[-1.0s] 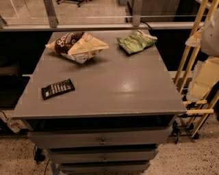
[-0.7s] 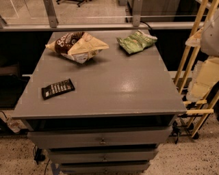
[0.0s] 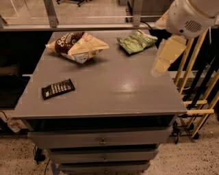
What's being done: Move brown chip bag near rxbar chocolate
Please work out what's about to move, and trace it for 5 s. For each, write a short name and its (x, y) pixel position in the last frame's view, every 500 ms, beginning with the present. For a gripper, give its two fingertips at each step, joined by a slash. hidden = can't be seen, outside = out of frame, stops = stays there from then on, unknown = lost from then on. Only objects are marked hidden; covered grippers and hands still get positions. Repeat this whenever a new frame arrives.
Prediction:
robot gripper with yellow fingers: (155, 75)/(156, 25) (140, 66)/(142, 19) (132, 65)/(134, 17) (106, 61)/(104, 15) (85, 57)/(80, 14) (75, 57)/(73, 17) (74, 57)/(74, 21) (78, 58)/(76, 23) (82, 60)/(79, 26) (83, 58)/(82, 37) (85, 54)/(83, 44)

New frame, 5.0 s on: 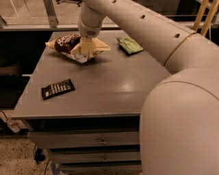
brown chip bag: (78, 48) (77, 44) (72, 40) (69, 40) (69, 46) (73, 55) (76, 65) (76, 66) (76, 66) (76, 68) (77, 70)
robot gripper with yellow fingers: (85, 54)/(83, 44) (82, 45)/(80, 38) (75, 33)/(73, 28) (65, 28)/(63, 22) (63, 32)/(62, 27) (67, 48)/(66, 42) (72, 62)/(71, 55) (73, 65)/(72, 58) (73, 65)/(72, 58) (72, 73)/(70, 55) (75, 82)/(71, 45)

